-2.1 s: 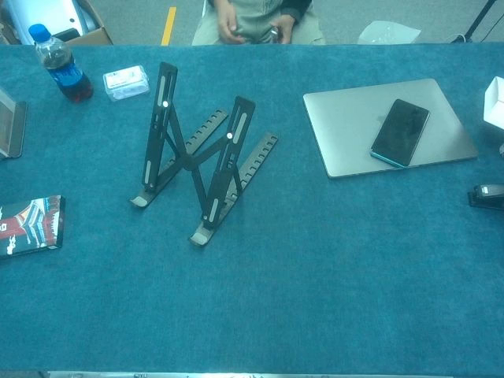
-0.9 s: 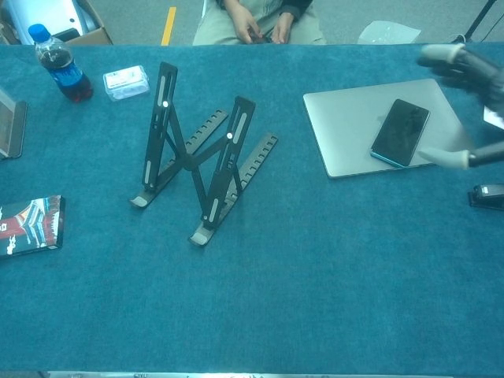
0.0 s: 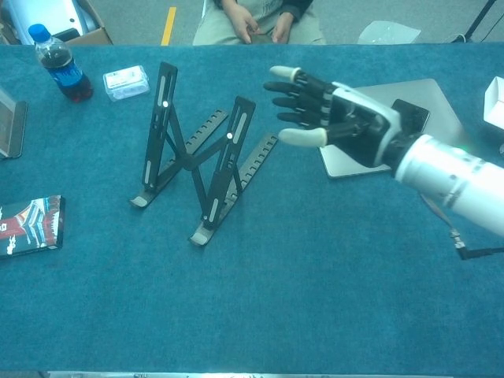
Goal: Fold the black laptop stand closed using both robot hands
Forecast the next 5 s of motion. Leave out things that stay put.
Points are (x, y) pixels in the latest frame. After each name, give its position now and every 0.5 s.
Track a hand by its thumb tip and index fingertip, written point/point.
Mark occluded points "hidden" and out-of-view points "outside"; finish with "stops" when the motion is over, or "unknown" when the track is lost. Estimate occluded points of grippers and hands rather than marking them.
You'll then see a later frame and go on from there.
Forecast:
black laptop stand: (200, 155) (200, 155) (187, 161) (176, 169) (175, 170) (167, 175) (163, 178) stops
left robot hand: outside outside outside outside outside outside outside outside (0, 161)/(7, 102) (61, 186)/(102, 128) (93, 175)/(135, 123)
right robot hand: (280, 135)/(271, 70) (222, 154)/(215, 95) (192, 182)/(175, 114) (170, 220)/(147, 144) (176, 238)/(156, 163) (181, 244)/(163, 169) (187, 232)/(169, 157) (196, 213)/(175, 137) (215, 205)/(193, 124) (229, 204)/(199, 113) (241, 198)/(211, 106)

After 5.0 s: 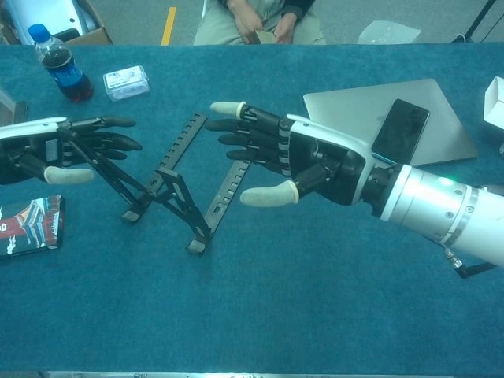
black laptop stand: (163, 178) (163, 178) (159, 183) (159, 183) (161, 181) (165, 178) (174, 178) (187, 180) stops
left robot hand: (93, 175)/(135, 123) (109, 181)/(146, 135) (106, 188)/(144, 145) (101, 176)/(137, 129) (86, 159)/(117, 105) (63, 137)/(86, 77) (52, 131)/(74, 68) (51, 138)/(75, 75) (70, 167)/(98, 117) (89, 186)/(117, 144) (93, 189)/(119, 146)
right robot hand: (241, 198)/(211, 106) (245, 193)/(217, 104) (249, 191)/(220, 103) (270, 217)/(217, 111) (270, 257)/(197, 142) (232, 270)/(169, 167) (223, 256)/(175, 162) (245, 235)/(202, 143) (276, 235)/(228, 139) (303, 221)/(250, 135) (306, 201)/(256, 125)
human hand on the left: (261, 31)/(256, 43) (259, 31)/(255, 43) (252, 35)/(244, 43) (251, 34)/(245, 43) (247, 32)/(242, 43) (245, 31)/(241, 43) (245, 31)/(241, 43) (245, 31)/(241, 43) (246, 31)/(242, 43) (245, 31)/(242, 43) (255, 24)/(254, 39)
human hand on the right: (275, 35)/(279, 43) (276, 35)/(280, 43) (272, 36)/(277, 43) (274, 36)/(278, 43) (271, 22)/(277, 35) outside outside outside (283, 13)/(278, 19) (272, 31)/(279, 40) (259, 25)/(275, 41)

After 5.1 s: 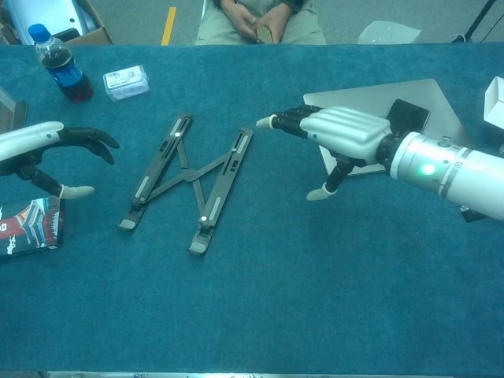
left robot hand: (94, 190)/(119, 146) (118, 184)/(131, 160) (129, 185)/(137, 150) (136, 186)/(140, 149) (135, 186)/(138, 148) (138, 188)/(141, 151) (147, 192)/(151, 157) (152, 193)/(157, 158) (155, 194)/(160, 159) (140, 190)/(144, 151) (141, 192)/(145, 154)
right robot hand: (307, 197)/(257, 124) (292, 186)/(244, 114) (280, 189)/(230, 123) (264, 192)/(213, 129) (250, 192)/(200, 131) (247, 190)/(197, 129) (243, 191)/(192, 132) (235, 192)/(182, 134) (229, 191)/(177, 132) (232, 189)/(181, 129) (232, 188)/(182, 128)
human hand on the left: (257, 22)/(257, 39) (258, 26)/(258, 40) (257, 38)/(253, 45) stops
human hand on the right: (256, 24)/(275, 41) (260, 29)/(272, 42) (261, 39)/(267, 44) outside outside outside outside outside outside outside outside

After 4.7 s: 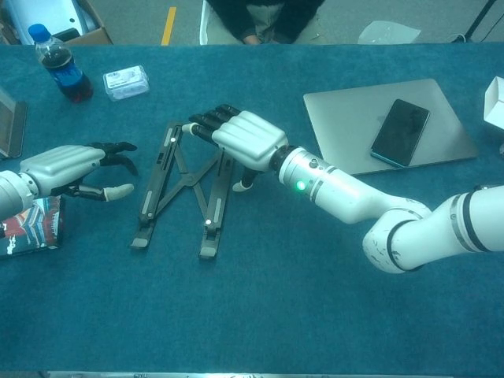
black laptop stand: (187, 187) (191, 188) (194, 189) (191, 189) (191, 189) (191, 189) (191, 189) (187, 189) (187, 192) (189, 194) (195, 196)
left robot hand: (133, 187)/(136, 148) (146, 195)/(150, 158) (154, 196)/(158, 161) (148, 189)/(154, 152) (99, 156)/(104, 117) (72, 141)/(77, 103) (59, 136)/(64, 99) (56, 134)/(61, 98) (57, 135)/(63, 99) (60, 137)/(66, 101) (64, 139)/(70, 103)
right robot hand: (233, 188)/(183, 128) (232, 187)/(181, 128) (230, 188)/(180, 128) (227, 184)/(176, 124) (231, 187)/(167, 137) (228, 191)/(155, 162) (226, 197)/(151, 177) (222, 199)/(148, 180) (219, 203)/(145, 180) (217, 205)/(151, 183) (215, 204)/(157, 182)

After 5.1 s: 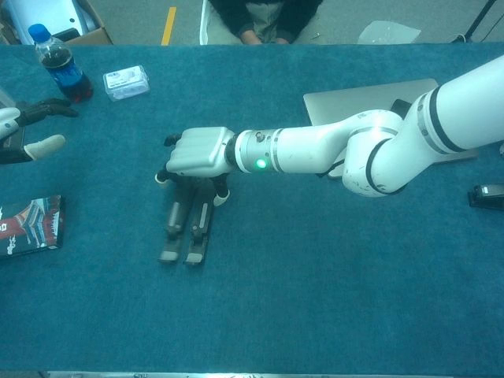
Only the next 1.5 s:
left robot hand: (65, 139)/(71, 103) (67, 139)/(73, 102) (66, 139)/(73, 100) (35, 152)/(39, 79)
right robot hand: (215, 203)/(158, 181) (218, 204)/(167, 187) (228, 181)/(166, 143) (330, 133)/(290, 72)

